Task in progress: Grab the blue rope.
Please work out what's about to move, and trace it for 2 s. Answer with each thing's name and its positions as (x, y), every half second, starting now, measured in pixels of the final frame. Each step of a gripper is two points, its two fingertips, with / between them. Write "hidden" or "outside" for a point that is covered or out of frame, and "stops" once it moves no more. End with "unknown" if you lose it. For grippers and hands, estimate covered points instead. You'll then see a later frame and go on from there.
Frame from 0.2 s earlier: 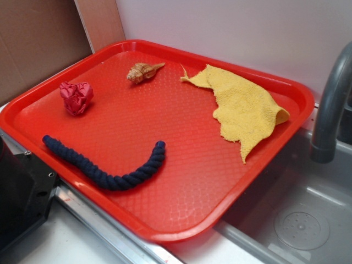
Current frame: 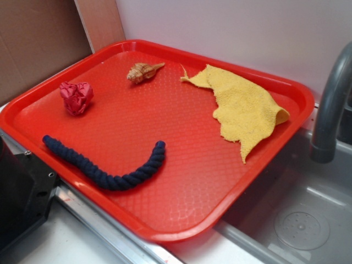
black robot gripper: outside (7, 42)/(54, 67) (67, 100)/(114, 138) (100, 142)/(138, 178) (120, 168)/(152, 202)

